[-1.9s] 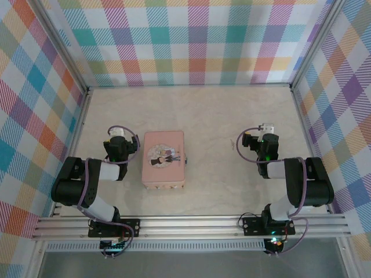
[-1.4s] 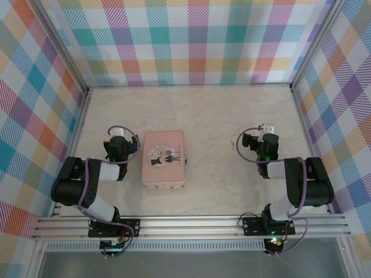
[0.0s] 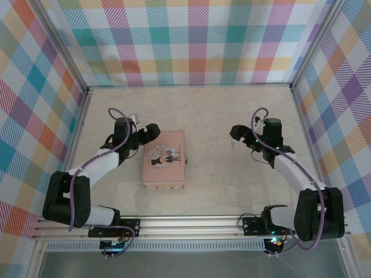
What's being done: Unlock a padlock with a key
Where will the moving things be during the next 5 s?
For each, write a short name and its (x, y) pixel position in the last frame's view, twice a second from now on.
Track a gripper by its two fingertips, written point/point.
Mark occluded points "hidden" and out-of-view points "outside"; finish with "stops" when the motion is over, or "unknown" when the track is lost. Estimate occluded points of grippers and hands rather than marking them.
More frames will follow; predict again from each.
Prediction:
pink tin box: (164, 160) (168, 161) (172, 161) (173, 159) (179, 155) (186, 150) (190, 141) (191, 134) stops
small blue padlock: (186, 160) (190, 164) (193, 165) (193, 165) (196, 163) (196, 165) (192, 160) (191, 153) stops
robot's left gripper: (143, 133)/(157, 127) (177, 122)/(190, 118) (158, 137)/(174, 131) (143, 175)/(161, 166) (153, 171)/(170, 161) (155, 152)/(173, 145) (163, 129)/(180, 124) (167, 119)/(184, 114) (167, 120)/(183, 114) (160, 116)/(177, 110) (170, 142)/(188, 139)
robot's right gripper: (232, 129)/(245, 135) (215, 145)/(226, 149) (206, 129)/(217, 133) (195, 121)/(206, 125) (188, 128)/(195, 130) (202, 138)/(209, 139) (208, 138)/(215, 140) (210, 132)/(217, 135) (209, 131)/(219, 135) (226, 130)/(236, 134) (232, 138)/(239, 140)

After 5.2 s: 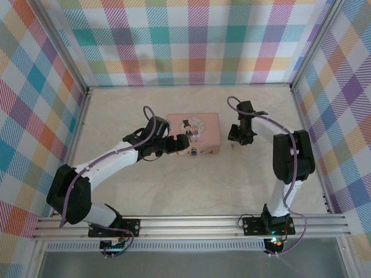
small silver keys: (232, 144) (232, 144) (232, 143) hidden hidden (201, 115) (197, 116) (197, 118) (198, 118) stops
robot's left gripper: (169, 145)/(186, 142) (169, 145)/(187, 141) (169, 147)/(186, 144) (168, 143)/(185, 139) (175, 123)/(189, 118) (188, 112)/(195, 105) (196, 112)/(200, 106) (197, 110)/(199, 107) (198, 110)/(199, 109) (195, 115)/(200, 109) (198, 115)/(202, 110)
robot's right gripper: (232, 138)/(238, 139) (230, 142)/(235, 143) (232, 140)/(233, 140) (234, 130)/(234, 130) (217, 114)/(217, 114) (208, 110)/(208, 110) (200, 117)/(200, 117) stops

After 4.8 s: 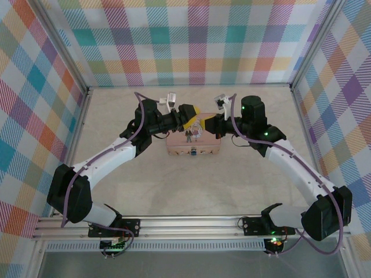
small silver keys: (199, 119) (199, 119) (201, 119) (201, 120) (201, 119) (201, 118) (200, 118) (197, 120) (197, 124) (200, 125) (202, 140)
robot's left gripper: (196, 115)/(200, 109) (200, 114)/(202, 111) (202, 113)/(202, 113) (200, 116)/(200, 116) (201, 113)/(201, 113) (201, 112)/(201, 112) (201, 111)/(201, 111) (199, 111)/(200, 110) (195, 110)/(198, 108) (185, 116)/(193, 113) (188, 114)/(199, 110)
robot's right gripper: (201, 120)/(201, 120) (201, 119)/(201, 119) (202, 120)/(202, 120) (204, 122)/(209, 119) (202, 119)/(205, 117) (201, 116)/(202, 115) (201, 116)/(201, 115) (201, 115)/(201, 115) (200, 122)/(200, 122) (205, 119)/(205, 118) (205, 120)/(205, 119)

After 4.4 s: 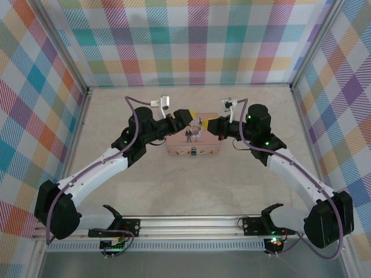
small silver keys: (200, 122) (202, 137) (204, 152) (206, 164) (206, 164) hidden hidden hidden hidden (204, 131) (203, 129)
robot's left gripper: (188, 115)/(194, 112) (188, 114)/(199, 110) (180, 123)/(193, 118) (166, 151)/(179, 146) (165, 155)/(178, 149) (165, 154)/(178, 149) (165, 155)/(178, 150) (165, 154)/(178, 148) (176, 119)/(184, 115) (191, 111)/(196, 109) (197, 113)/(201, 112)
robot's right gripper: (204, 120)/(204, 120) (205, 120)/(206, 119) (206, 124)/(210, 122) (205, 157)/(212, 156) (205, 161)/(211, 160) (203, 160)/(208, 160) (202, 162)/(204, 162) (201, 158)/(201, 158) (206, 128)/(206, 128) (204, 120)/(204, 120) (203, 123)/(203, 123)

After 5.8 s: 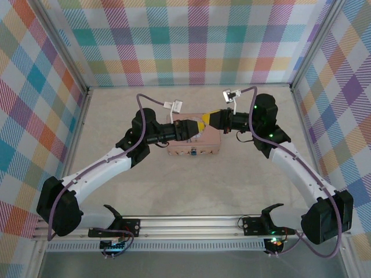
robot's left gripper: (201, 123)/(204, 124) (204, 122)/(206, 122) (199, 120)/(205, 121) (202, 119)/(204, 120) (201, 119)/(204, 120) (203, 118)/(203, 118) (203, 118)/(203, 118) (201, 117)/(201, 117) (197, 113)/(197, 113) stops
robot's right gripper: (203, 115)/(203, 115) (202, 115)/(202, 115) (202, 117)/(202, 117) (202, 124)/(202, 124) (202, 126)/(202, 126) (201, 127)/(201, 127) (201, 125)/(201, 125) (201, 124)/(201, 121) (207, 122)/(209, 120) (202, 120)/(203, 119) (200, 118)/(201, 118)

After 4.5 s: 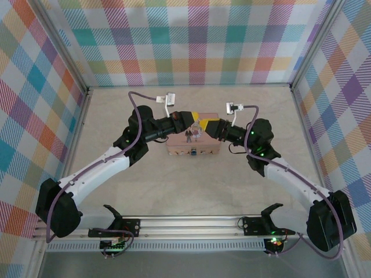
pink tin box: (194, 134) (194, 134) (194, 134) (194, 134) (194, 134) (193, 133) (193, 130) (193, 130) (193, 130) (195, 129) (201, 128)
small blue padlock: (194, 152) (194, 152) (194, 152) (194, 152) (194, 152) (192, 151) (188, 148) (188, 148) (189, 147) (191, 147) (199, 147)
small silver keys: (198, 122) (198, 122) (199, 122) (219, 122) hidden hidden hidden hidden hidden hidden hidden
robot's left gripper: (197, 112)/(197, 112) (196, 111)/(196, 111) (190, 110)/(194, 110) (166, 123)/(176, 120) (161, 137)/(173, 133) (165, 132)/(177, 128) (162, 125)/(178, 119) (160, 138)/(177, 134) (176, 146)/(192, 147) (185, 143)/(200, 149) (198, 144)/(208, 151)
robot's right gripper: (202, 120)/(203, 119) (201, 118)/(201, 118) (200, 120)/(200, 120) (224, 115)/(225, 115) (232, 130)/(232, 130) (223, 138)/(224, 138) (220, 141)/(221, 141) (228, 112)/(228, 112) (220, 105)/(220, 105) stops

